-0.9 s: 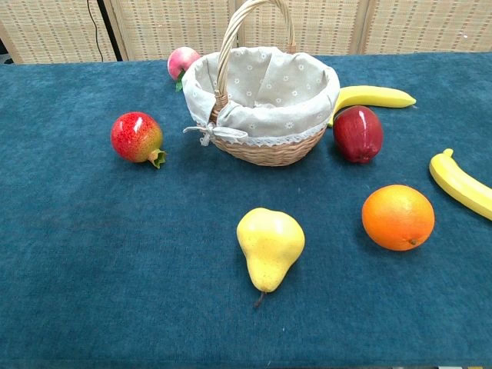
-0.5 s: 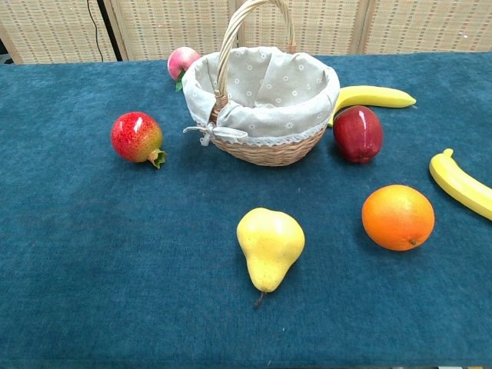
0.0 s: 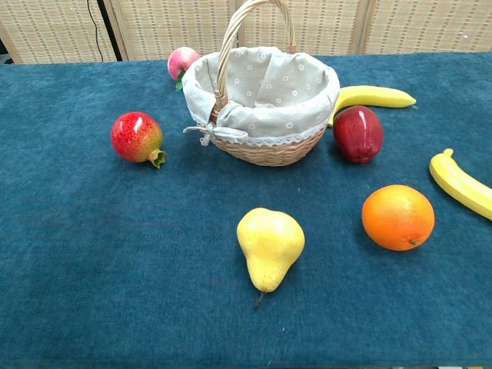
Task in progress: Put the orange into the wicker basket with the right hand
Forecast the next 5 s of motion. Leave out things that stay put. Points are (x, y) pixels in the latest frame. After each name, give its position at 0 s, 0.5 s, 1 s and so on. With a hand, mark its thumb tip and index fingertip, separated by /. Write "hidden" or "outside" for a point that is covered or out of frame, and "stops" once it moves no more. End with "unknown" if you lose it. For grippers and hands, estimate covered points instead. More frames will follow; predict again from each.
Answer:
orange: (397, 218) (397, 218) (397, 218) (399, 219) (407, 229) (424, 205) (436, 135) (398, 82) (341, 79) (301, 70) (267, 58)
right robot hand: outside outside (469, 259)/(398, 160) (434, 264)/(376, 181) (418, 269)/(375, 204) (425, 243)/(389, 181) (434, 176)/(399, 112) (396, 124)/(363, 62) (340, 117)/(308, 60) (301, 106)/(271, 52) (265, 94)/(240, 39)

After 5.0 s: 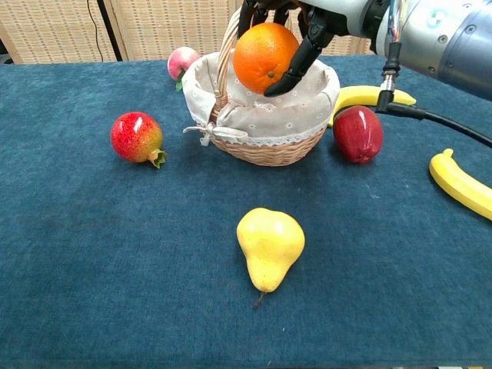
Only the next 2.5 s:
orange: (267, 58) (256, 74) (233, 102) stops
right robot hand: (265, 94)/(240, 39) (263, 102)/(235, 45) (298, 103)/(259, 35) (418, 117)/(374, 55) (490, 125)/(443, 67) outside

